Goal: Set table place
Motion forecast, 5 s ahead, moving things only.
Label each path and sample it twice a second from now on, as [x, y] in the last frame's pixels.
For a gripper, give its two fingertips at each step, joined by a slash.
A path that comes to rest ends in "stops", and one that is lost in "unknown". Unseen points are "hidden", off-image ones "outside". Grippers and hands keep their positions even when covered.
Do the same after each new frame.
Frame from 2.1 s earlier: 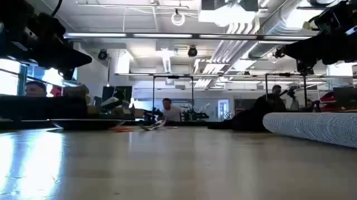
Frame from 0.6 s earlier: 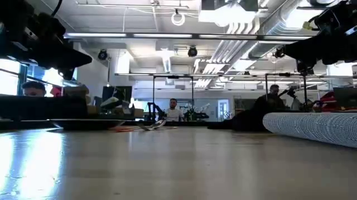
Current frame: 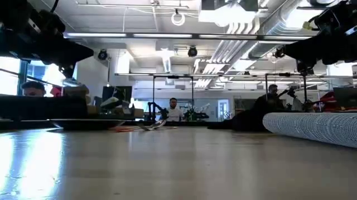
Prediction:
gray woven placemat: [316, 128] [316, 128] [316, 128] [316, 128] [310, 133] [293, 140] [282, 140] stops
left gripper: [94, 51]/[93, 54] [113, 16]/[113, 21] [209, 3]/[208, 7] [306, 39]/[303, 45] [337, 107]/[335, 113] [278, 124]/[274, 127] [226, 101]/[223, 105] [211, 108]/[206, 111] [207, 129]/[202, 130] [204, 129]/[197, 130] [198, 129]/[190, 130]

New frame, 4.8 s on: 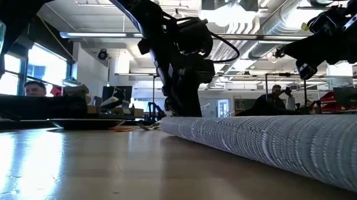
gray woven placemat: [282, 141] [281, 140] [280, 140] [279, 139] [279, 141] [279, 141] [268, 89] [270, 91] [272, 93] [275, 100] [276, 139]
left gripper: [200, 129]/[191, 130] [196, 129]/[188, 130] [193, 129]/[185, 130] [191, 129]/[185, 129] [203, 129]/[198, 131] [211, 128]/[205, 129] [203, 51]/[197, 53] [203, 49]/[197, 52] [203, 48]/[197, 51] [191, 38]/[186, 41] [161, 36]/[157, 39]
right gripper: [283, 48]/[283, 52] [283, 48]/[284, 51] [284, 47]/[285, 51] [285, 47]/[286, 51] [286, 47]/[286, 51] [295, 44]/[296, 48] [354, 69]/[356, 74] [344, 89]/[348, 93] [333, 109]/[339, 112] [324, 122]/[331, 124] [318, 132]/[325, 134]

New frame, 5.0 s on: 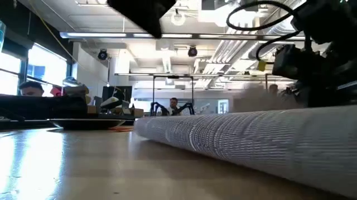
gray woven placemat: [276, 139] [281, 136] [280, 136] [280, 134] [275, 118] [242, 83] [213, 80] [192, 81] [185, 87] [178, 94] [178, 135]
left gripper: [161, 36]/[157, 39] [198, 56]/[194, 60] [244, 94]/[237, 100] [263, 86]/[260, 91] [255, 60]/[252, 66] outside outside outside outside outside outside

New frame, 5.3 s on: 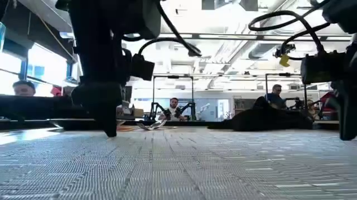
black cloth napkin: [266, 121] [266, 121] [266, 121] [266, 121] [266, 121] [266, 121] [262, 113] [245, 93] [233, 94] [243, 116] [242, 116]
left gripper: [115, 136]/[110, 137] [91, 131]/[84, 133] [83, 129]/[75, 131] [96, 122]/[89, 124] [105, 109]/[99, 112] [113, 99]/[108, 102] [133, 82]/[129, 85] [178, 51]/[172, 55] [202, 47]/[194, 54] [199, 63]/[192, 70] [205, 84]/[198, 90]
right gripper: [341, 139]/[348, 141] [321, 137]/[327, 139] [324, 138]/[330, 140] [319, 130]/[325, 132] [282, 114]/[288, 116] [254, 105]/[260, 107] [251, 87]/[258, 89] [241, 26]/[244, 28] [251, 20]/[255, 22] [269, 52]/[274, 53] [273, 71]/[278, 73]

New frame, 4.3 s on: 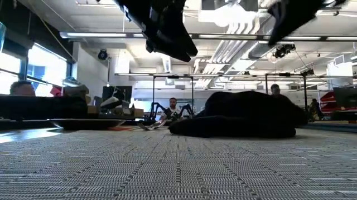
black cloth napkin: [243, 116] [242, 116] [242, 116] [241, 116] [228, 96] [199, 86] [199, 86] [200, 87] [208, 80] [216, 69] [201, 89]
left gripper: [197, 54]/[189, 62] [203, 76]/[196, 82] [209, 98]/[202, 103] [215, 119]/[209, 123] [200, 58]/[194, 63] [181, 22]/[176, 26] [181, 23]/[176, 27] [182, 24]/[177, 28] [185, 16]/[180, 21] [181, 20]/[176, 24] [182, 33]/[177, 37]
right gripper: [268, 44]/[273, 46] [272, 63]/[277, 65] [276, 82]/[281, 84] [280, 101]/[285, 104] [267, 73]/[272, 77] [262, 83]/[267, 86] [250, 101]/[255, 108] [240, 102]/[245, 108] [258, 56]/[262, 61] [258, 0]/[264, 2] [283, 78]/[287, 83]

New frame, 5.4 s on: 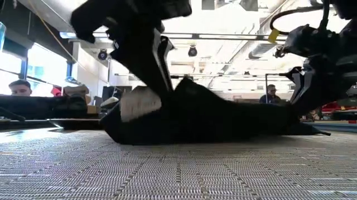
black cloth napkin: [201, 118] [199, 123] [199, 124] [199, 125] [185, 100] [165, 112] [158, 116] [169, 89] [181, 62] [187, 56] [192, 54]
left gripper: [175, 102]/[170, 104] [197, 81]/[192, 86] [219, 139]/[207, 139] [226, 152]/[218, 154] [142, 57]/[136, 59] [52, 51]/[49, 54] [0, 64]/[0, 68] outside outside outside outside
right gripper: [286, 111]/[291, 115] [288, 115]/[293, 119] [288, 115]/[293, 119] [287, 116]/[292, 121] [301, 76]/[306, 80] [335, 106]/[337, 110] [356, 136]/[356, 141] outside outside outside outside

